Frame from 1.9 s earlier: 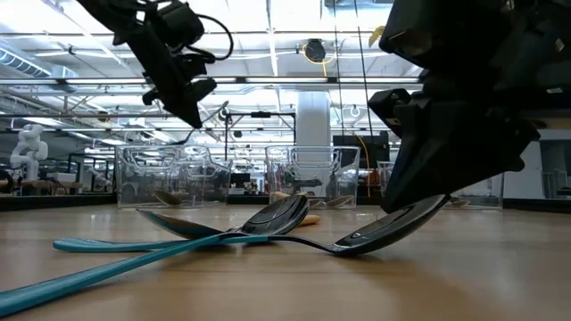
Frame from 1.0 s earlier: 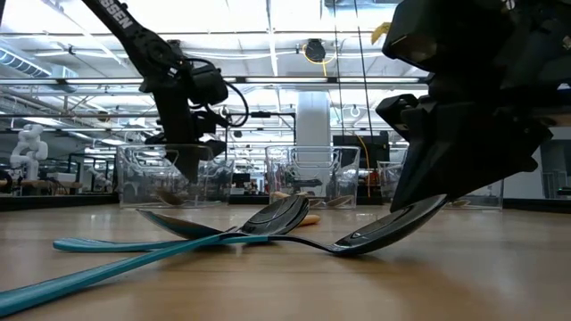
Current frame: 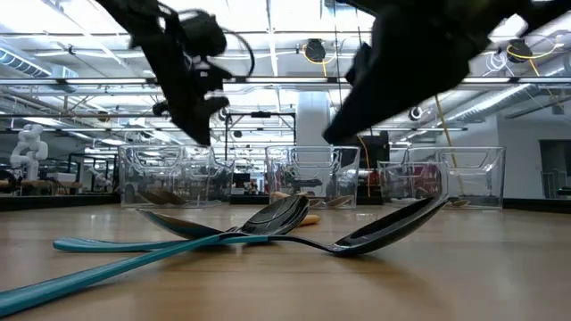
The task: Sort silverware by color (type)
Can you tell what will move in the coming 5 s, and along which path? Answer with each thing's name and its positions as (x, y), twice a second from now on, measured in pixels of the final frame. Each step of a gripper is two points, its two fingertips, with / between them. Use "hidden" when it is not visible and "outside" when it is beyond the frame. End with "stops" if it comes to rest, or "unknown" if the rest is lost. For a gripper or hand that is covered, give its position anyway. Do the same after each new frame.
robot's left gripper: (204, 149)/(208, 150) (217, 111)/(220, 112) (196, 103)/(199, 103) (192, 124)/(196, 124) (193, 124)/(197, 125) (201, 128)/(205, 128) (209, 123)/(213, 123) (207, 117)/(211, 117) (206, 116)/(210, 116) (209, 118)/(213, 118) (216, 114)/(220, 113)
robot's right gripper: (332, 159)/(332, 160) (304, 163)/(300, 159) (305, 180)/(291, 175) (315, 226)/(295, 220) (304, 225)/(284, 218) (295, 251)/(271, 242) (284, 251)/(281, 250) (297, 226)/(297, 226) (304, 229)/(302, 228) (275, 223)/(257, 218) (268, 243)/(260, 241)

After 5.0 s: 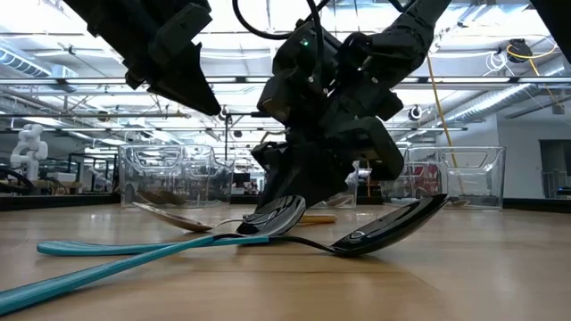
yellow-handled spoon: (234, 219) (276, 171) (302, 139) (303, 132) (305, 125) (305, 150) (306, 183) (304, 195) stops
robot's left gripper: (216, 114)/(220, 113) (217, 113)/(222, 112) (219, 112)/(223, 111) (226, 106)/(230, 104) (230, 108)/(234, 106) (232, 108)/(236, 107) (231, 109)/(235, 109) (231, 109)/(235, 108) (234, 107)/(239, 105) (242, 108)/(246, 106) (231, 51)/(231, 42)
robot's right gripper: (268, 243)/(260, 241) (289, 211)/(284, 210) (326, 125)/(321, 124) (325, 116)/(322, 113) (316, 122)/(313, 120) (307, 154)/(304, 152) (313, 179)/(305, 175) (310, 171)/(303, 167) (322, 100)/(316, 99) (364, 81)/(354, 87) (404, 144)/(390, 145)

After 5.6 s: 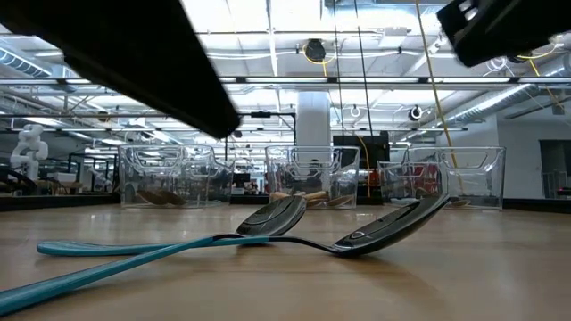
teal-handled spoon: (161, 252) (161, 253) (162, 253) (201, 244) (223, 132) (232, 89) (241, 47) (239, 17) (240, 21) (246, 29) (226, 74)
teal-handled spoon: (246, 238) (246, 238) (246, 238) (269, 239) (285, 235) stops
robot's left gripper: (232, 126)/(237, 122) (180, 169)/(206, 150) (197, 252)/(230, 257) (225, 261)/(227, 262) (236, 143)/(236, 144) (225, 71)/(225, 71) (221, 55)/(220, 56) (221, 20)/(219, 20) (226, 16)/(225, 16) (243, 27)/(243, 27) (232, 63)/(231, 63)
robot's right gripper: (481, 64)/(454, 75) (564, 6)/(518, 30) (552, 53)/(509, 67) (554, 50)/(510, 65) (555, 61)/(511, 73) (521, 97)/(487, 93) (460, 122)/(441, 112) (476, 110)/(455, 104) (483, 111)/(461, 106) (545, 104)/(510, 103) (535, 141)/(506, 134)

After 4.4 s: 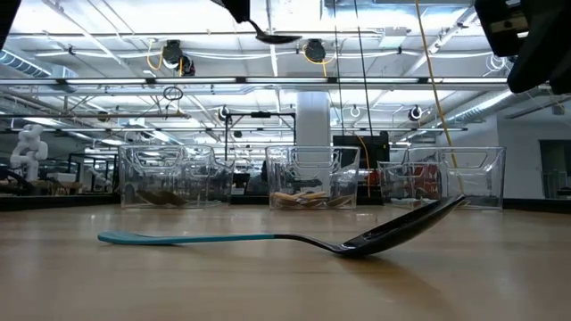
teal-handled spoon: (250, 20) (230, 65) (199, 96) (176, 120) (177, 143) (181, 159) (187, 181) (188, 195) stops
robot's left gripper: (242, 21)/(241, 21) (239, 53)/(238, 53) (187, 82)/(186, 82) (168, 107)/(167, 107) (174, 136)/(173, 136) (178, 153)/(177, 152) (188, 156)/(187, 156) (200, 158)/(190, 157) (213, 126)/(207, 128) (257, 97)/(251, 96) (289, 69)/(282, 61)
robot's right gripper: (545, 103)/(510, 102) (543, 135)/(511, 129) (472, 100)/(455, 95) (426, 96)/(415, 90) (435, 102)/(423, 98) (438, 106)/(425, 101) (439, 108)/(426, 103) (440, 108)/(428, 103) (440, 107)/(427, 103) (466, 113)/(451, 111) (543, 23)/(512, 35)

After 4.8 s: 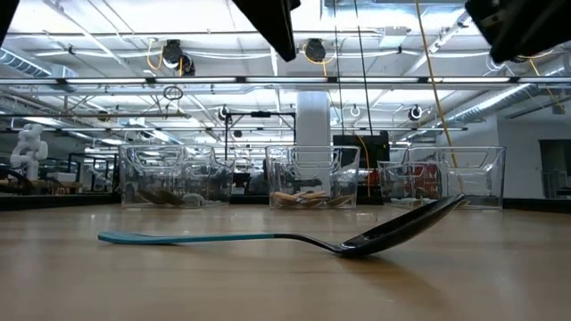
teal-handled spoon: (285, 235) (285, 235) (285, 235) (285, 235) (280, 233) (276, 231) (274, 232) (273, 232) (279, 232) (292, 223) (285, 188)
robot's left gripper: (290, 63)/(285, 57) (330, 64)/(326, 57) (346, 136)/(349, 140) (343, 157)/(348, 157) (315, 225)/(316, 240) (318, 212)/(322, 222) (307, 234)/(315, 245) (308, 284)/(315, 295) (316, 287)/(317, 288) (326, 254)/(326, 255) (311, 207)/(311, 207)
robot's right gripper: (511, 74)/(489, 79) outside/(557, 46) outside outside outside outside outside outside outside outside (542, 30)/(514, 34)

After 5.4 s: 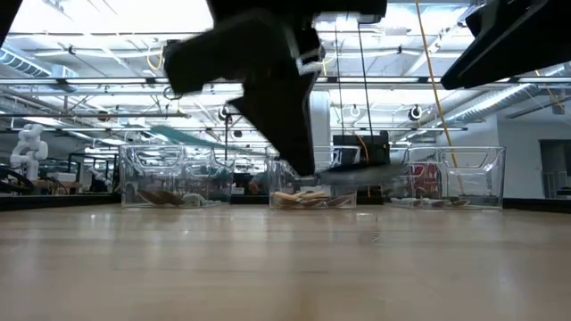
teal-handled spoon: (278, 157) (270, 92) (260, 78) (250, 64) (237, 61) (208, 89) (185, 118) (183, 138) (180, 157) (171, 173) (172, 185)
robot's left gripper: (307, 173)/(307, 173) (285, 110)/(284, 110) (220, 114)/(219, 114) (247, 87)/(247, 87) (243, 74)/(243, 74) (206, 99)/(205, 99) (179, 122)/(178, 122) (178, 144)/(177, 144) (174, 160)/(173, 160) (167, 173)/(166, 173) (175, 176)/(172, 175)
robot's right gripper: (463, 95)/(448, 97) (467, 97)/(443, 99) (475, 100)/(446, 101) (473, 107)/(441, 99) (441, 114)/(417, 100) (446, 80)/(424, 73) (447, 85)/(425, 76) stops

